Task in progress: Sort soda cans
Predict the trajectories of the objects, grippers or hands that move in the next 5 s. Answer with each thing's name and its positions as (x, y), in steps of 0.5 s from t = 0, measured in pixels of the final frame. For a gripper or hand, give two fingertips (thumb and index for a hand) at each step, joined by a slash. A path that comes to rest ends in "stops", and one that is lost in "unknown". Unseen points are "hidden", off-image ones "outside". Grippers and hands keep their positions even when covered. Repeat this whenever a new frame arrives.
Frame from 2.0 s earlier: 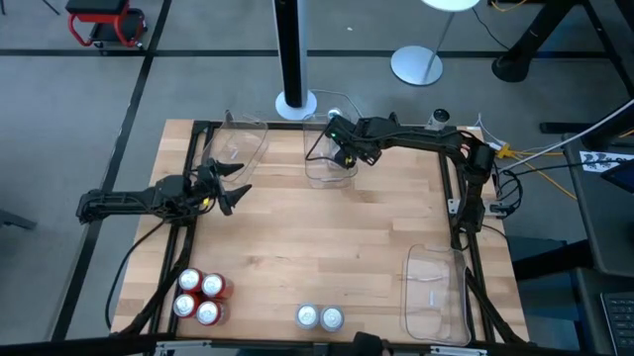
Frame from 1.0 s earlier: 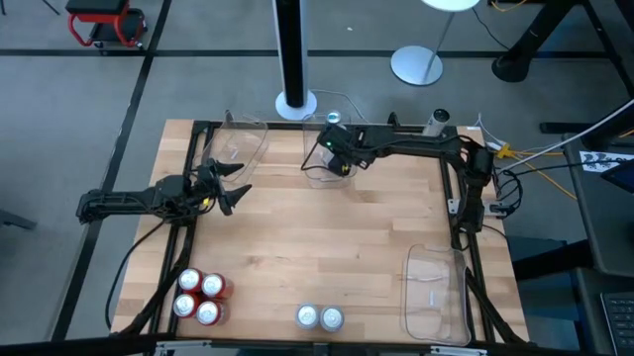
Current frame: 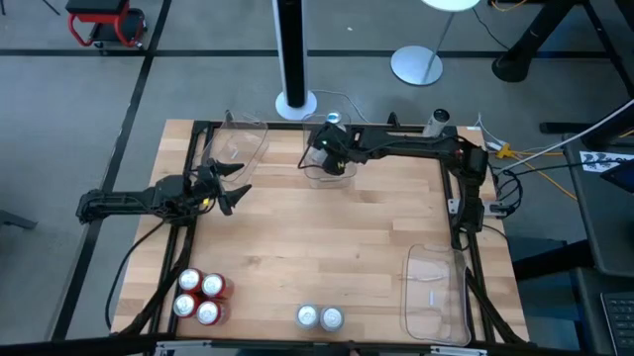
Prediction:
clear plastic bin: (328, 151) (326, 151) (319, 149) (316, 150) stops
slim silver can with red lettering: (320, 152) (318, 152) (313, 151) (311, 151) stops
robot's right gripper: (334, 146)/(318, 140) (330, 146)/(314, 142) (324, 148)/(309, 141) (322, 147)/(308, 140) (329, 144)/(312, 138) (328, 145)/(311, 138) (327, 145)/(312, 138) (340, 150)/(325, 140) (382, 144)/(368, 129) (422, 122)/(414, 104) (428, 113)/(423, 94)

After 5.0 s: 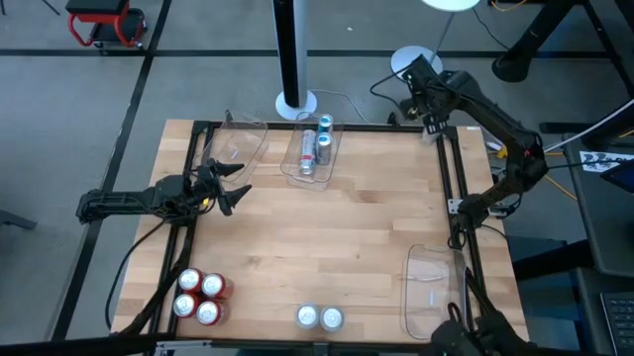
human hand: outside outside outside outside outside outside outside outside (466, 346)/(481, 334) (471, 345)/(489, 334) (477, 342)/(494, 330)
robot's right gripper: (428, 113)/(423, 94) (434, 119)/(428, 97) (434, 125)/(430, 105) (435, 124)/(433, 106) (422, 126)/(419, 109) (431, 133)/(425, 118) (426, 133)/(420, 118) (427, 134)/(419, 115) (431, 135)/(422, 117) (440, 132)/(430, 115) (442, 132)/(432, 115)

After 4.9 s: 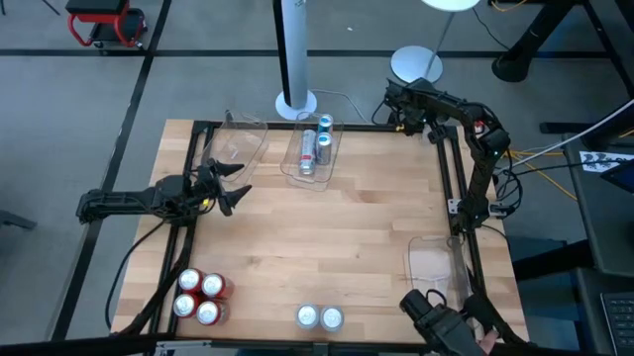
robot's right gripper: (443, 131)/(433, 114) (442, 132)/(432, 116) (442, 128)/(435, 115) (442, 127)/(435, 117) (428, 127)/(419, 116) (396, 141)/(383, 133) (376, 148)/(361, 145) (360, 140)/(344, 139) (345, 146)/(330, 147) (337, 145)/(323, 145) (334, 152)/(320, 154)

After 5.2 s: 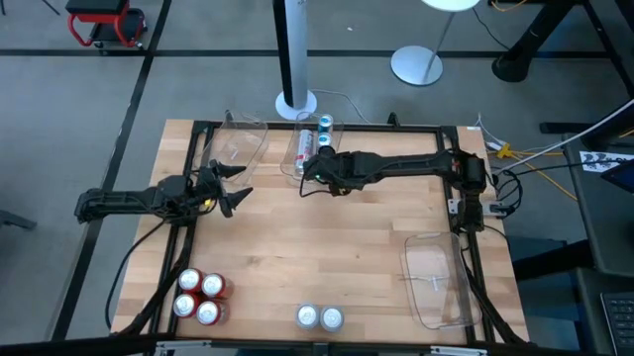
robot's right gripper: (332, 155)/(318, 158) (333, 157)/(315, 161) (334, 154)/(314, 158) (347, 167)/(327, 164) (365, 211)/(344, 202) (360, 241)/(341, 232) (344, 271)/(328, 255) (343, 302)/(326, 284) (330, 330)/(310, 311) (339, 336)/(320, 316) (338, 331)/(321, 310)

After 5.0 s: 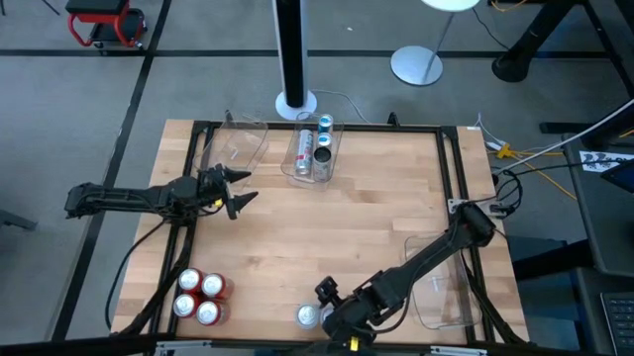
silver and red soda can: (332, 317) (331, 317) (331, 317) (334, 313) (350, 296) (378, 269) (413, 257) (435, 249) (436, 250) stops
robot's right gripper: (338, 331)/(321, 310) (337, 331)/(321, 310) (336, 329)/(320, 308) (337, 321)/(324, 304) (353, 302)/(339, 287) (376, 276)/(364, 259) (412, 260)/(405, 240) (434, 261)/(431, 241) (438, 263)/(437, 243) (433, 260)/(434, 241) (437, 262)/(437, 236)

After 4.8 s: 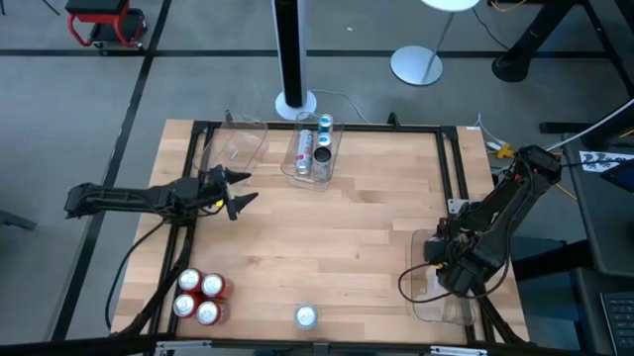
robot's right gripper: (433, 262)/(433, 238) (442, 265)/(441, 239) (417, 253)/(418, 225) (371, 258)/(369, 231) (335, 287)/(323, 263) (321, 307)/(306, 286) (315, 310)/(303, 285) (313, 313)/(291, 296) (320, 323)/(295, 308) (318, 328)/(293, 314) (316, 330)/(291, 317)

